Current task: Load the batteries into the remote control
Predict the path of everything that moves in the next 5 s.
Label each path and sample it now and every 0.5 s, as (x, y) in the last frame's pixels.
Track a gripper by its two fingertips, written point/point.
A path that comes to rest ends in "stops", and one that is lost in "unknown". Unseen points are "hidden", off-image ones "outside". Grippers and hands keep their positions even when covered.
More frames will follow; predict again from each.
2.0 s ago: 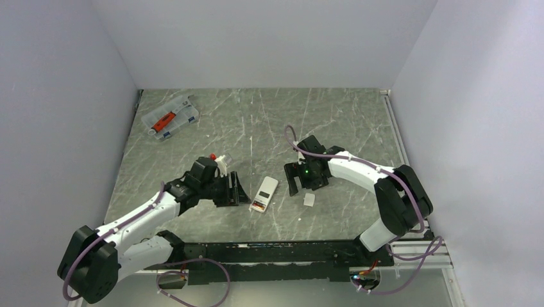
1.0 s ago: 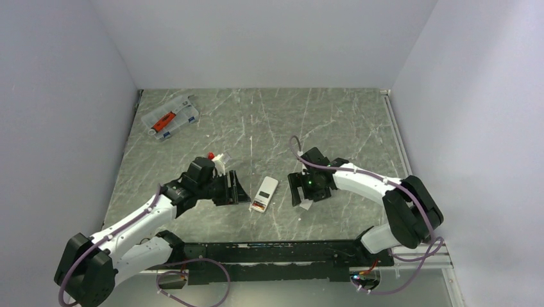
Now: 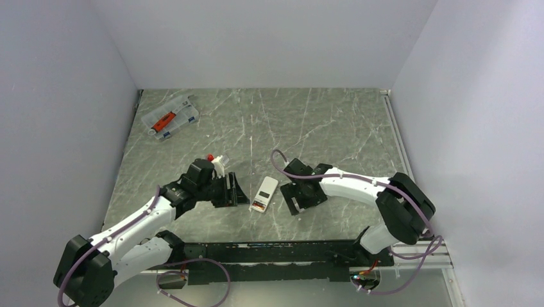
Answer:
robot's right gripper: (294, 213)/(314, 204) (295, 211)/(311, 204) (293, 213)/(304, 207) (280, 212)/(291, 207) (272, 212)/(290, 205) (272, 211)/(289, 204) (271, 211)/(288, 204) (272, 218)/(285, 213) (268, 217)/(285, 211) (269, 214)/(285, 208) (267, 214)/(282, 207)

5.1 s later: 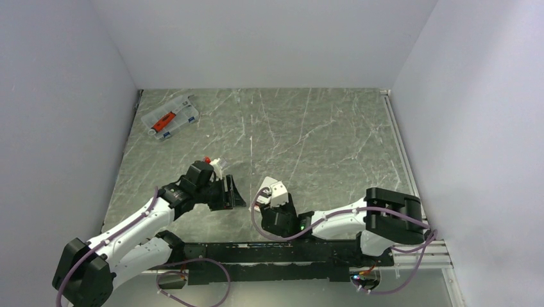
robot's left gripper: (233, 206)/(245, 204) (233, 206)/(245, 204) (233, 206)/(245, 204) (233, 206)/(245, 204) (233, 206)/(245, 204) (233, 206)/(245, 204) (233, 206)/(245, 203) (233, 206)/(245, 204) (233, 206)/(245, 204) (233, 206)/(246, 203) (242, 199)/(254, 197)
robot's right gripper: (266, 214)/(280, 208) (265, 215)/(280, 209) (267, 217)/(282, 211) (268, 216)/(281, 211) (267, 216)/(280, 211) (266, 216)/(280, 210) (266, 216)/(280, 210) (266, 215)/(281, 209) (267, 214)/(279, 209) (271, 221)/(283, 215) (281, 227)/(293, 221)

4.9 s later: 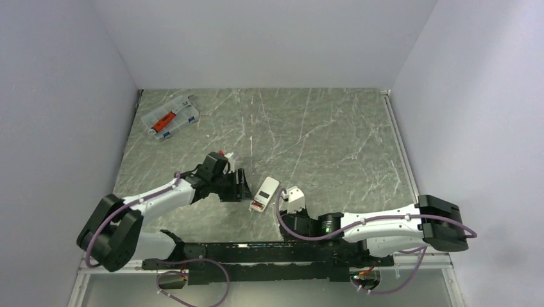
robot's left gripper: (241, 199)/(253, 198) (253, 198)/(263, 196) (272, 203)/(281, 203) (267, 196)/(280, 197) (253, 182)/(266, 182) (254, 176)/(266, 176) (258, 177)/(269, 177) (258, 181)/(267, 181) stops
robot's right gripper: (281, 226)/(293, 221) (284, 227)/(295, 222) (289, 227)/(301, 222) (290, 220)/(302, 214) (286, 211)/(298, 205) (284, 207)/(295, 201) (283, 208)/(294, 201) (282, 204)/(292, 197) stops

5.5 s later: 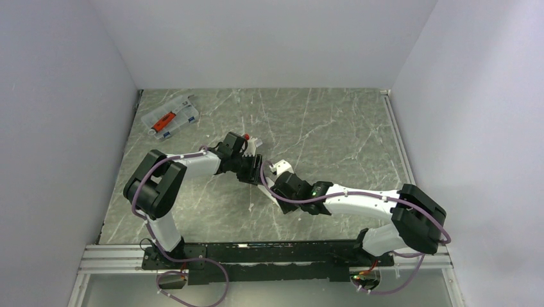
white remote control: (272, 193) (272, 193) (272, 193) (272, 193) (272, 193) (272, 193) (272, 193) (273, 194) (276, 196) (279, 199) (280, 200)
robot's left gripper: (259, 184)/(267, 184) (259, 184)/(267, 185) (259, 184)/(267, 185) (259, 184)/(267, 184) (259, 185)/(266, 185) (259, 185)/(266, 185) (259, 185)/(267, 186) (259, 186)/(266, 186) (259, 190)/(266, 190) (261, 200)/(269, 201) (261, 203)/(267, 204)
robot's right gripper: (282, 203)/(292, 196) (282, 203)/(292, 196) (282, 203)/(292, 196) (281, 204)/(291, 197) (280, 204)/(290, 197) (280, 204)/(290, 197) (278, 205)/(292, 196) (276, 200)/(291, 191) (286, 198)/(295, 194) (294, 200)/(300, 199) (298, 201)/(303, 201)

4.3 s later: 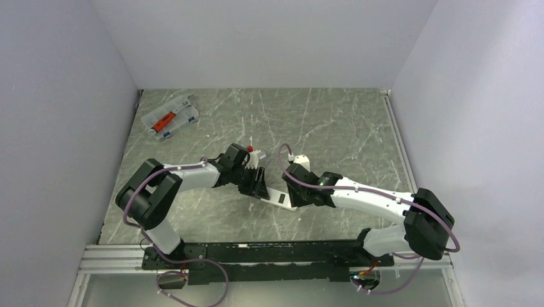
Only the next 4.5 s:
robot's left gripper: (261, 197)/(269, 198) (260, 203)/(267, 204) (261, 203)/(266, 204) (261, 204)/(264, 204) (262, 204)/(264, 205) (260, 203)/(265, 204) (251, 193)/(262, 194) (235, 178)/(257, 180) (219, 177)/(242, 180) (198, 177)/(222, 180)
robot's right gripper: (293, 200)/(300, 199) (297, 201)/(303, 200) (296, 201)/(301, 201) (296, 202)/(298, 202) (297, 202)/(298, 202) (296, 201)/(301, 201) (297, 193)/(309, 193) (302, 180)/(325, 178) (315, 175)/(341, 174) (327, 172)/(352, 173)

